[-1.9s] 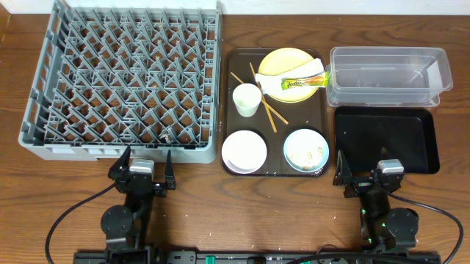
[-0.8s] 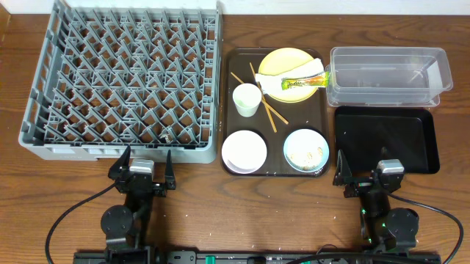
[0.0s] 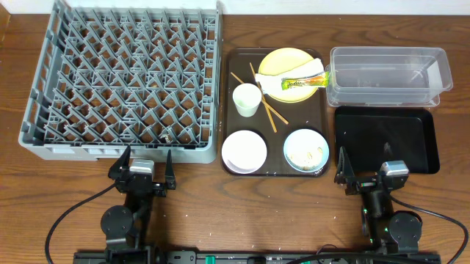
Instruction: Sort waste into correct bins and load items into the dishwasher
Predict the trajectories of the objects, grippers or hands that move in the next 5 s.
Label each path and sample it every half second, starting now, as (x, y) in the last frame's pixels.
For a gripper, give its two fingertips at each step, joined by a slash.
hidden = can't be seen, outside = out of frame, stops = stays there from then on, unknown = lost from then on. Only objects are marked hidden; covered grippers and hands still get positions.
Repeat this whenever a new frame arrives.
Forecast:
white paper napkin: (291, 76) (291, 76) (291, 76) (291, 76) (291, 76) (291, 76) (291, 76) (291, 76) (290, 77) (287, 80) (291, 61)
robot's left gripper: (131, 147)/(169, 151) (120, 144)/(160, 145) (111, 142)/(153, 141) (96, 127)/(142, 126) (92, 118)/(139, 117) (105, 140)/(148, 139) (111, 157)/(152, 156) stops
robot's right gripper: (343, 147)/(384, 144) (341, 148)/(382, 143) (341, 147)/(383, 141) (352, 132)/(399, 124) (328, 72)/(368, 60) (280, 53)/(313, 47) (263, 68)/(290, 63) (277, 54)/(305, 70) (276, 74)/(299, 88) (287, 82)/(287, 82) (279, 66)/(279, 66)

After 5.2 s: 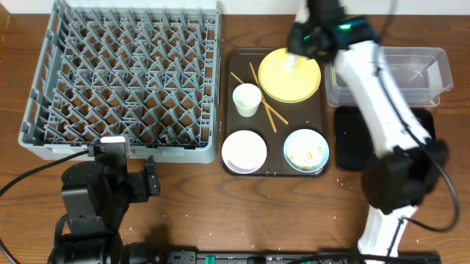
white paper napkin: (297, 43) (373, 57) (370, 77) stops
light blue bowl: (305, 150) (305, 150) (305, 150) (305, 150) (306, 150) (307, 150) (309, 150) (324, 138) (347, 124) (364, 126) (386, 132)
rice and food scraps: (305, 154) (305, 154) (305, 154) (305, 154) (306, 154) (307, 154) (309, 153) (324, 142) (347, 130) (367, 141) (381, 153)
robot's right gripper: (301, 43)/(301, 43) (382, 50)/(382, 50) (356, 34)/(378, 55) (293, 102)/(322, 106) (276, 150)/(289, 149) (284, 156)/(290, 155) (286, 156)/(286, 156) (282, 143)/(282, 143) (330, 116)/(330, 116) (357, 118)/(357, 118) (391, 122)/(391, 122)

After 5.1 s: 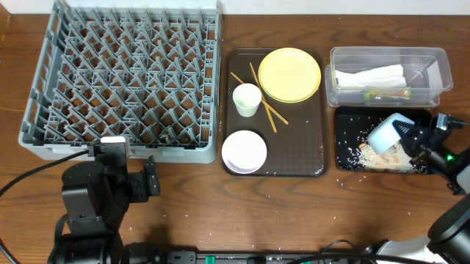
light blue bowl: (390, 133) (390, 131) (388, 128) (352, 122) (306, 122) (306, 134) (302, 145) stops
white cup: (247, 100) (247, 100) (247, 100) (247, 100) (247, 100) (247, 100) (247, 100) (247, 100) (247, 100) (249, 102) (255, 93)
robot's right gripper: (395, 121)/(395, 121) (402, 117)/(402, 117) (397, 113)/(397, 113) (369, 104)/(369, 104) (281, 134)/(281, 134) (284, 133)/(284, 133) (277, 151)/(286, 150) (264, 98)/(283, 96) (260, 108)/(277, 105) (250, 105)/(262, 105) (262, 103)/(262, 103)

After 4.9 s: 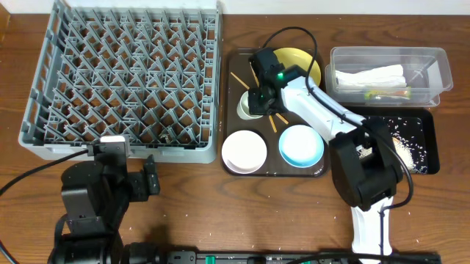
white cup: (251, 104) (272, 51) (258, 51) (239, 72) (208, 100) (210, 99) (211, 98) (209, 92) (199, 89) (188, 102) (188, 123)
robot's left gripper: (111, 156)/(152, 154) (147, 114)/(180, 116) (198, 98)/(203, 78) (207, 107)/(207, 85) (208, 108)/(208, 89) (208, 106)/(209, 95) (208, 105)/(209, 94) (206, 99)/(208, 89) (196, 92)/(201, 78) (166, 111)/(185, 97) (174, 127)/(197, 119)
robot's right gripper: (260, 107)/(260, 107) (280, 52)/(280, 52) (259, 52)/(259, 52) (232, 75)/(232, 75) (200, 104)/(200, 104) (201, 103)/(201, 103) (204, 98)/(204, 99) (250, 67)/(257, 71) (280, 56)/(305, 52) (288, 57)/(317, 54) (289, 60)/(318, 56)

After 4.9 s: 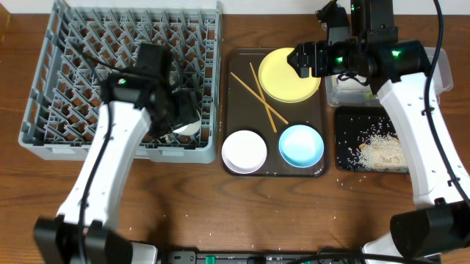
white cup: (187, 121) (192, 133) stops
robot's left gripper: (172, 125)/(195, 116) (180, 136)/(205, 128) (178, 134)/(206, 126) (174, 104)/(205, 95) (167, 104)/(199, 94) (165, 104)/(197, 93) stops
robot's right gripper: (289, 59)/(317, 56) (289, 61)/(318, 58) (280, 66)/(309, 61) (287, 60)/(315, 59) (282, 76)/(301, 77) (263, 89)/(281, 86) (263, 89)/(282, 85) (266, 87)/(286, 84) (265, 94)/(285, 93) (265, 99)/(282, 97) (265, 113)/(281, 111)

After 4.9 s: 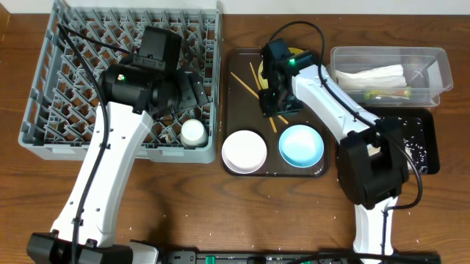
pale pink bowl: (244, 152) (244, 152) (244, 152) (244, 152) (245, 152) (248, 150) (251, 147) (254, 144) (255, 143) (252, 144) (251, 144)
robot's left gripper: (161, 105)/(199, 92) (180, 113)/(216, 103) (228, 143)/(254, 144) (227, 157)/(249, 153) (225, 161)/(243, 154) (228, 162)/(239, 158) (233, 156)/(242, 153) (238, 153)/(239, 153) (233, 136)/(234, 136) (216, 119)/(225, 118) (227, 144)/(237, 141)
robot's right gripper: (265, 114)/(280, 112) (278, 93)/(297, 93) (334, 67)/(360, 76) (341, 65)/(373, 77) (341, 66)/(374, 77) stops

